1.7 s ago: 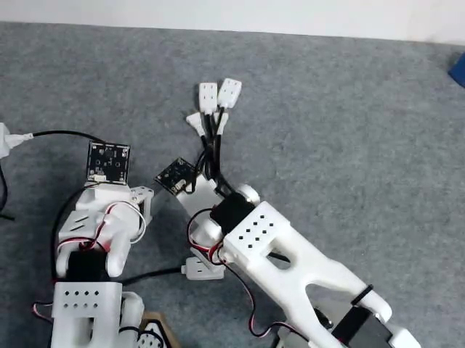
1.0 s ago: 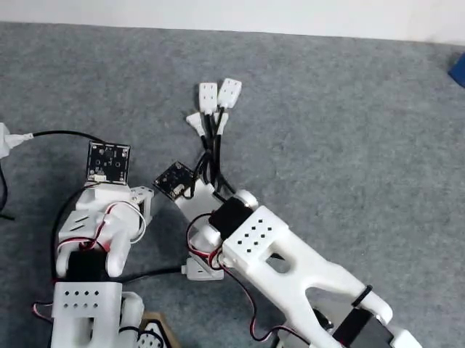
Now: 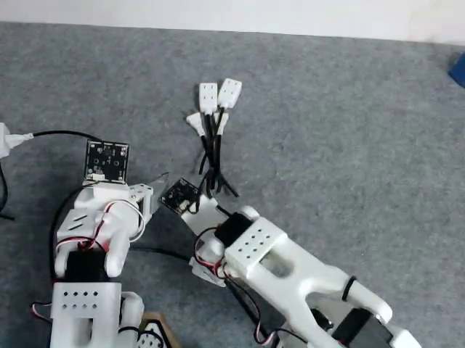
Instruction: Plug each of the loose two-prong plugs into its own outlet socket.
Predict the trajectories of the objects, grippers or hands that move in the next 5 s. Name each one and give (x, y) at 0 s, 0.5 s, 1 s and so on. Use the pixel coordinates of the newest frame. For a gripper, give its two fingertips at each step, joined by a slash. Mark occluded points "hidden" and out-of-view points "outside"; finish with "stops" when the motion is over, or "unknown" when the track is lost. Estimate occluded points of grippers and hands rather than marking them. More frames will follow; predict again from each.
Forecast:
white outlet socket with black cord: (187, 261) (192, 256) (193, 254) (194, 254) (199, 260) (202, 262) (202, 261) (199, 241) (158, 192) (58, 161) (3, 145)
white two-prong plug with black cord: (234, 291) (233, 282) (232, 279) (231, 281) (210, 306) (199, 320) (201, 318) (208, 302) (186, 250) (103, 182) (60, 147)
left gripper: (116, 186)/(169, 173) (116, 186)/(169, 174) (143, 198)/(181, 209) (183, 216)/(198, 259) (205, 244)/(199, 276) (217, 260)/(200, 286) (218, 262)/(204, 285) (219, 247)/(212, 266) (176, 187)/(175, 204) (64, 148)/(74, 157) (2, 126)/(19, 132)
right gripper: (219, 265)/(205, 276) (230, 232)/(213, 246) (275, 219)/(256, 229) (333, 216)/(314, 219) (330, 223)/(311, 226) (328, 226)/(310, 229) (328, 227)/(309, 230) (328, 230)/(309, 233) (327, 230)/(308, 233) (322, 231)/(304, 235) (320, 232)/(302, 236)

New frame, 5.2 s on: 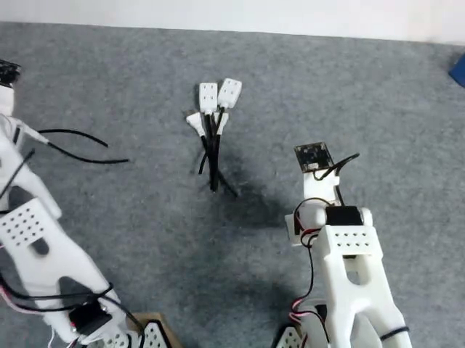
white outlet socket with black cord: (222, 112) (222, 112) (222, 112) (222, 112) (222, 112) hidden (234, 134) (230, 141) (228, 146) stops
white two-prong plug with black cord: (218, 144) (218, 144) (218, 144) (218, 144) (217, 144) hidden (178, 149) (137, 149) (157, 174) (238, 218) (251, 246)
left gripper: (0, 125)/(17, 132) (0, 122)/(23, 136) (73, 107)/(95, 114) (208, 105)/(227, 110) (214, 120)/(228, 124) (219, 130)/(230, 136) (215, 126)/(223, 133) (171, 120)/(178, 127) (193, 156)/(198, 164) (276, 216)/(276, 225) (285, 237)/(286, 253)

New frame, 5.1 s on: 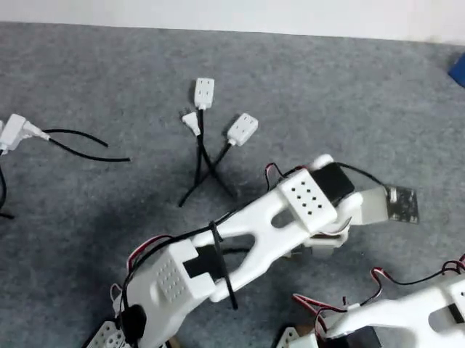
white outlet socket with black cord: (228, 146) (228, 146) (226, 144) (217, 155) (201, 190) (185, 225) (190, 243) (196, 232) (195, 225) stops
left gripper: (283, 239)/(285, 257) (265, 146)/(276, 164) (226, 125)/(241, 142) (222, 139)/(233, 155) (213, 176)/(220, 193) (205, 213)/(207, 232) (205, 233)/(206, 252) (206, 218)/(208, 240) (191, 198)/(201, 217) (177, 190)/(195, 203) (170, 189)/(192, 200)
right gripper: outside outside (336, 223)/(318, 223) (317, 224)/(299, 228) (316, 227)/(298, 231) (315, 229)/(296, 234) (315, 229)/(296, 234) (314, 229)/(296, 234) (297, 233)/(280, 241) (278, 240)/(269, 255) (271, 243)/(269, 260)

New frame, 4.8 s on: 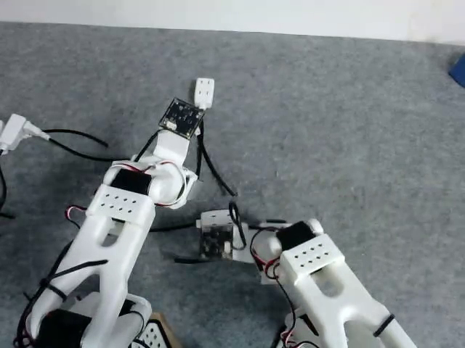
white two-prong plug with black cord: (248, 253) (248, 253) (251, 243) (258, 190) (264, 138) (241, 144) (224, 155) (234, 184) (242, 195) (238, 188) (236, 185)
left gripper: (170, 189)/(192, 199) (170, 190)/(192, 201) (170, 191)/(193, 202) (171, 180)/(201, 189) (173, 168)/(209, 176) (185, 192)/(227, 214) (194, 210)/(240, 242) (188, 204)/(237, 224) (161, 193)/(220, 198) (147, 189)/(212, 187) (145, 189)/(210, 183)
right gripper: (270, 243)/(267, 262) (272, 244)/(272, 256) (273, 241)/(270, 252) (276, 211)/(270, 217) (280, 181)/(270, 183) (259, 184)/(249, 187) (242, 189)/(232, 193) (239, 199)/(229, 204) (246, 214)/(236, 219) (240, 216)/(229, 219) (235, 215)/(225, 217)

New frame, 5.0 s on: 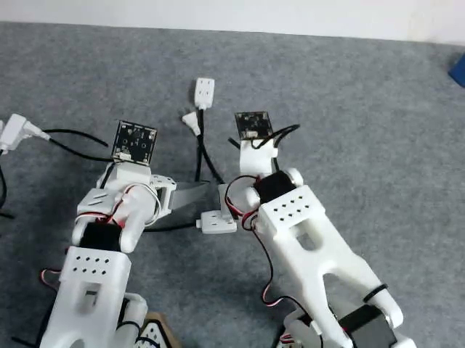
white two-prong plug with black cord: (236, 185) (235, 183) (234, 181) (233, 174) (242, 169) (254, 164) (260, 163) (244, 178) (233, 189) (242, 184) (241, 187)
left gripper: (145, 189)/(210, 183) (145, 189)/(210, 183) (145, 189)/(210, 183) (145, 189)/(210, 183) (155, 196)/(216, 200) (168, 206)/(224, 222) (180, 214)/(229, 239) (188, 212)/(224, 233) (190, 207)/(216, 223) (164, 193)/(200, 202) (157, 184)/(198, 189)
right gripper: (235, 215)/(225, 217) (233, 215)/(223, 217) (234, 216)/(224, 218) (232, 216)/(222, 218) (241, 211)/(231, 213) (252, 204)/(242, 206) (259, 201)/(249, 202) (245, 210)/(235, 212) (236, 216)/(226, 219) (244, 211)/(234, 214) (242, 215)/(231, 217)

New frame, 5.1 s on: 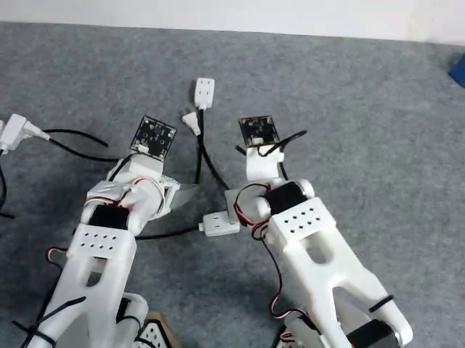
white outlet socket with black cord: (199, 228) (200, 229) (206, 238) (226, 268) (221, 265) (219, 263) (219, 263) (219, 263) (217, 262) (194, 246) (125, 206)
white two-prong plug with black cord: (240, 189) (238, 188) (239, 188) (242, 194) (255, 204) (258, 210) (254, 210) (259, 211) (260, 212) (242, 197) (163, 148)
left gripper: (156, 183)/(199, 187) (156, 182)/(198, 187) (154, 181)/(196, 185) (156, 181)/(199, 186) (169, 179)/(212, 189) (187, 200)/(225, 223) (209, 240)/(235, 280) (216, 250)/(240, 291) (219, 249)/(237, 278) (201, 229)/(215, 243) (132, 183)/(147, 192)
right gripper: (240, 216)/(230, 218) (238, 218)/(228, 220) (241, 219)/(231, 222) (253, 215)/(240, 218) (276, 176)/(251, 174) (323, 165)/(291, 159) (363, 194)/(333, 186) (350, 209)/(319, 202) stops

